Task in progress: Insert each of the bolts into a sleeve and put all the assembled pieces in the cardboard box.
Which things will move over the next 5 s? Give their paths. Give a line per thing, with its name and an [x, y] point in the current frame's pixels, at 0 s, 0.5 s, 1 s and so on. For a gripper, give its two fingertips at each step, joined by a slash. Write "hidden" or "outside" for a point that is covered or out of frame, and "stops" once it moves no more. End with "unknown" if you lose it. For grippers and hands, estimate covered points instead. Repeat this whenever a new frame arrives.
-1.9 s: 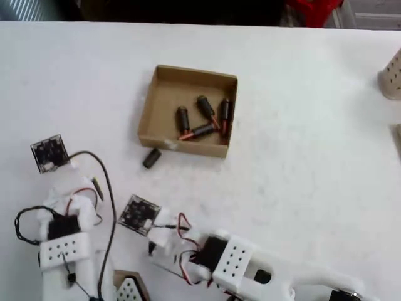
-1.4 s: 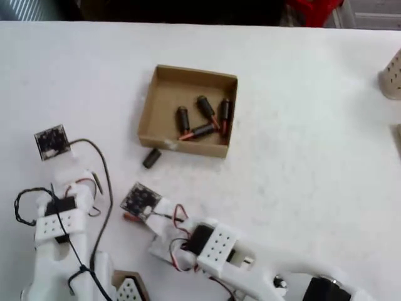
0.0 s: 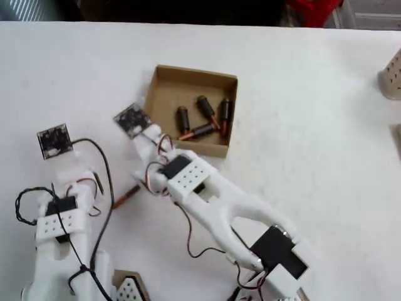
black cylindrical sleeve: hidden hidden hidden hidden hidden [239, 192] [256, 194] [256, 195] [254, 195] [251, 196] [249, 196]
copper-coloured hex bolt: [131, 193] [131, 193] [131, 194] [133, 197] [135, 201] stops
right gripper: [148, 182]/[164, 169] [148, 171]/[163, 161] [152, 164]/[168, 156] [178, 173]/[192, 167] [204, 183]/[216, 178] [233, 191]/[244, 188] [250, 193]/[261, 191] [250, 194]/[262, 192] [248, 195]/[260, 193] [246, 195]/[257, 193] [244, 196]/[255, 194]

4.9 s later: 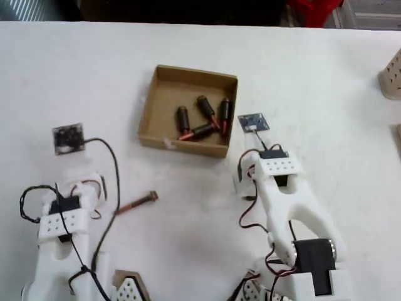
black cylindrical sleeve: [249, 196] [249, 196] [249, 196] [250, 196] [250, 196] [250, 196] [240, 199] [230, 201] hidden [162, 167] [151, 157]
copper-coloured hex bolt: [136, 203] [136, 203] [136, 203] hidden hidden hidden hidden [100, 193] [93, 187] [91, 185] [91, 183]
left gripper: [86, 196]/[98, 194] [93, 196]/[107, 198] [119, 198]/[133, 213] [124, 198]/[138, 212] [130, 198]/[142, 211] [135, 198]/[146, 210] [118, 194]/[128, 201] [101, 190]/[110, 192] [90, 183]/[98, 183] [88, 182]/[96, 181] [87, 180]/[96, 179]
right gripper: [244, 196]/[255, 194] [244, 196]/[255, 194] [244, 196]/[255, 194] [244, 196]/[255, 194] [244, 196]/[255, 194] [244, 196]/[256, 194] [235, 198]/[245, 195] [225, 201]/[235, 197] [198, 196]/[207, 191] [163, 176]/[174, 170] [145, 161]/[157, 154]

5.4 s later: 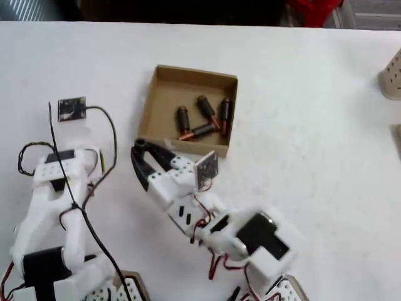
black cylindrical sleeve: [140, 146] [143, 162] [143, 162] [144, 163] [144, 163] [144, 163] hidden hidden hidden hidden [147, 167]
copper-coloured hex bolt: [91, 182] hidden [107, 126] [115, 118] [122, 121] [128, 131] [136, 135] [140, 137] [143, 150] [147, 157] [147, 164]
left gripper: [87, 178]/[96, 177] [91, 156]/[100, 155] [103, 124]/[111, 124] [111, 116]/[120, 116] [118, 120]/[127, 120] [124, 130]/[134, 131] [132, 134]/[141, 135] [137, 135]/[145, 137] [140, 148]/[148, 150] [142, 156]/[151, 158] [137, 157]/[161, 163]
right gripper: [134, 149]/[145, 143] [137, 164]/[148, 159] [137, 164]/[149, 159] [138, 165]/[149, 160] [138, 166]/[150, 161] [138, 166]/[150, 161] [138, 166]/[150, 161] [138, 166]/[150, 161] [138, 171]/[150, 165] stops

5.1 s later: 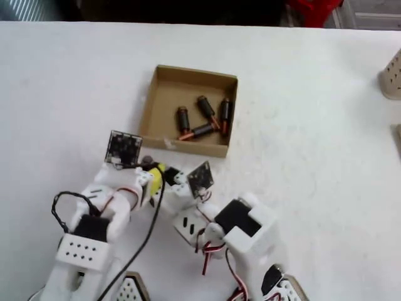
black cylindrical sleeve: [147, 167] hidden [147, 168] [170, 142] [189, 122] [191, 122] [193, 123] [193, 119] [193, 113] stops
copper-coloured hex bolt: [147, 165] hidden [147, 166] [170, 140] [190, 121] [192, 123] [195, 124] [196, 122] [197, 117] stops
left gripper: [136, 157]/[163, 164] [113, 147]/[150, 152] [73, 145]/[79, 143] [78, 155]/[83, 153] [97, 179]/[103, 179] [100, 182]/[105, 183] [102, 185]/[108, 187] [105, 188]/[110, 189] [106, 188]/[112, 189] [106, 188]/[112, 190] [107, 192]/[112, 193]
right gripper: [141, 170]/[152, 164] [141, 170]/[152, 164] [141, 170]/[153, 165] [164, 144]/[176, 140] [183, 122]/[195, 119] [185, 123]/[197, 120] [187, 123]/[199, 120] [188, 122]/[202, 118] [199, 123]/[215, 119] [222, 137]/[232, 133] [242, 158]/[247, 155]

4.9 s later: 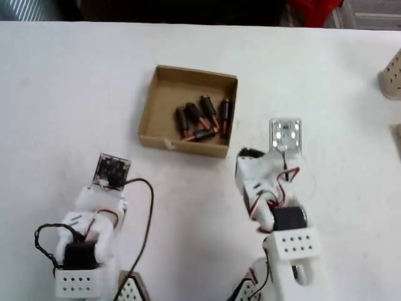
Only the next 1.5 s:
left gripper: [107, 189]/[112, 191] [108, 202]/[113, 203] stops
right gripper: [241, 152]/[246, 149] [243, 181]/[248, 178] [244, 206]/[249, 204] [245, 212]/[250, 210]

